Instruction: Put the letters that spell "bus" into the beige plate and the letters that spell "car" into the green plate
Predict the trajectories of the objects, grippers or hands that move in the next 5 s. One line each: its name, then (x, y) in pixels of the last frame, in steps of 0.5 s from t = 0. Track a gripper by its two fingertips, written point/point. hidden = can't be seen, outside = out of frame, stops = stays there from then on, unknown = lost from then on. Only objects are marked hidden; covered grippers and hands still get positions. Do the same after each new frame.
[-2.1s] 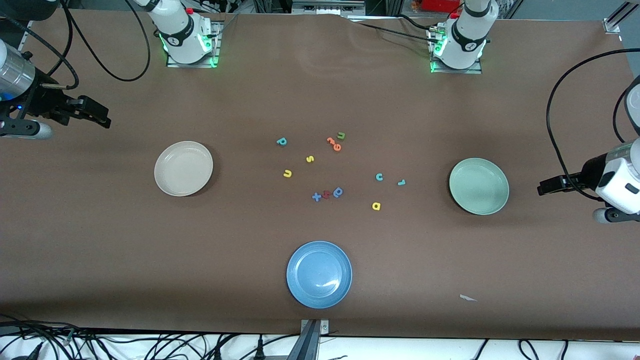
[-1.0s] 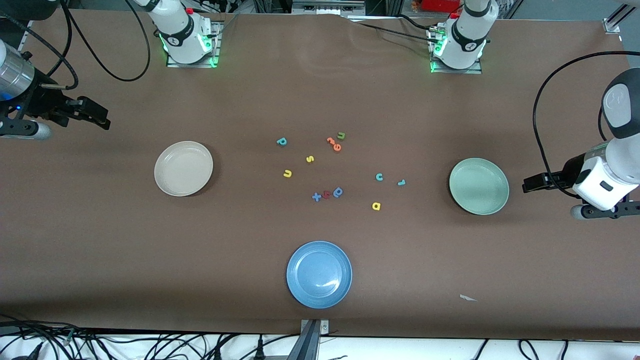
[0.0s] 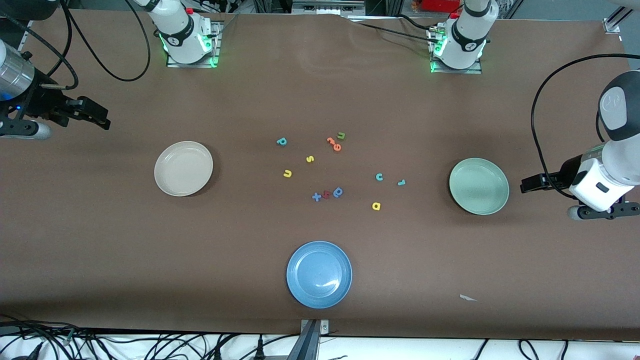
robot's left gripper: (522, 189)/(556, 186) (522, 189)/(556, 186) (521, 189)/(554, 186) (520, 189)/(554, 186) (519, 189)/(553, 186) (517, 190)/(550, 187) (516, 190)/(549, 187) (516, 190)/(549, 187) (516, 190)/(549, 188) (500, 191)/(533, 188) (450, 197)/(479, 190)
robot's right gripper: (70, 124)/(108, 126) (70, 124)/(108, 126) (70, 124)/(108, 126) (70, 124)/(108, 126) (71, 124)/(109, 126) (71, 124)/(109, 126) (71, 124)/(109, 126) (72, 124)/(110, 126) (113, 121)/(151, 118) (203, 144)/(235, 143) (260, 158)/(287, 163)

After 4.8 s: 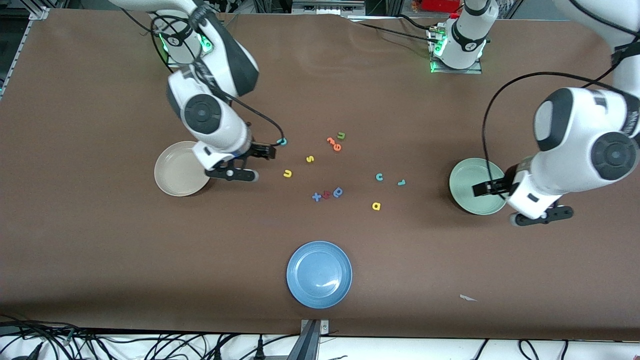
yellow letter u: (287, 173) (287, 173) (287, 173) (287, 173) (287, 173) hidden hidden hidden hidden hidden (188, 172)
robot's left gripper: (475, 193)/(506, 187) (425, 198)/(452, 190) (402, 191)/(424, 183) (394, 189)/(413, 182) (392, 188)/(408, 183) (394, 188)/(406, 183) (396, 187)/(403, 184) (413, 187)/(421, 185) (467, 186)/(475, 185) (460, 190)/(474, 187) (433, 201)/(458, 193)
robot's right gripper: (239, 154)/(268, 157) (274, 164)/(294, 169) (276, 171)/(293, 176) (277, 172)/(292, 176) (282, 173)/(291, 176) (283, 173)/(290, 175) (254, 170)/(261, 171) (200, 173)/(208, 172) (182, 173)/(193, 169) (192, 169)/(219, 166) (247, 153)/(270, 164)

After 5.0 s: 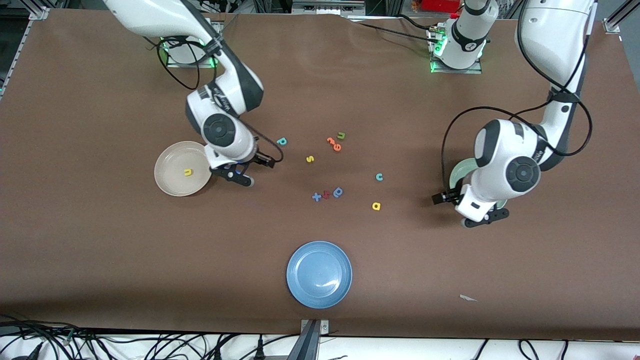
robot's left gripper: (437, 200)/(462, 193) (395, 207)/(419, 196) (371, 205)/(392, 194) (366, 212)/(386, 202) (363, 209)/(380, 200) (364, 208)/(379, 200) (368, 206)/(376, 202) (368, 206)/(376, 202) (382, 204)/(389, 200) (446, 191)/(455, 189) (490, 186)/(499, 184)
robot's right gripper: (242, 154)/(266, 163) (285, 146)/(298, 164) (301, 146)/(309, 160) (306, 148)/(313, 161) (305, 152)/(311, 163) (307, 157)/(310, 161) (280, 153)/(285, 157) (217, 152)/(223, 154) (187, 148)/(193, 149) (187, 153)/(193, 153) (182, 152)/(201, 155)

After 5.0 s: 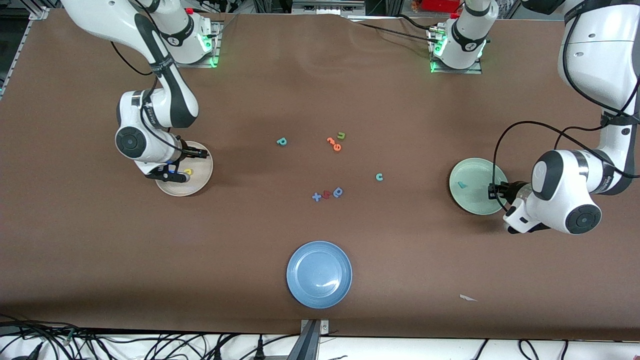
robot's left gripper: (490, 185)/(500, 184) (472, 188)/(499, 184) (417, 191)/(441, 182) (381, 187)/(402, 177) (371, 181)/(391, 171) (371, 181)/(386, 172) (370, 179)/(382, 172) (372, 178)/(378, 175) (379, 186)/(385, 182) (427, 187)/(433, 184) (480, 181)/(487, 179)
robot's right gripper: (183, 152)/(203, 155) (231, 142)/(250, 151) (272, 134)/(286, 146) (275, 137)/(286, 149) (278, 138)/(287, 148) (280, 140)/(285, 146) (279, 139)/(284, 144) (239, 144)/(245, 148) (178, 157)/(185, 159) (169, 161)/(184, 164) (165, 162)/(191, 164)

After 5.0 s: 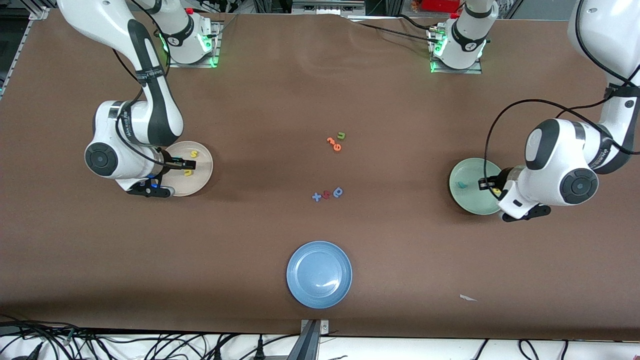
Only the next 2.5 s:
robot's left gripper: (482, 180)/(489, 179) (484, 179)/(498, 178) (498, 190)/(528, 186) (535, 180)/(571, 174) (542, 167)/(578, 161) (537, 165)/(573, 161)
robot's right gripper: (165, 162)/(191, 165) (151, 161)/(182, 162) (114, 156)/(151, 153) (61, 119)/(100, 119) (63, 122)/(102, 122) (63, 126)/(102, 126)

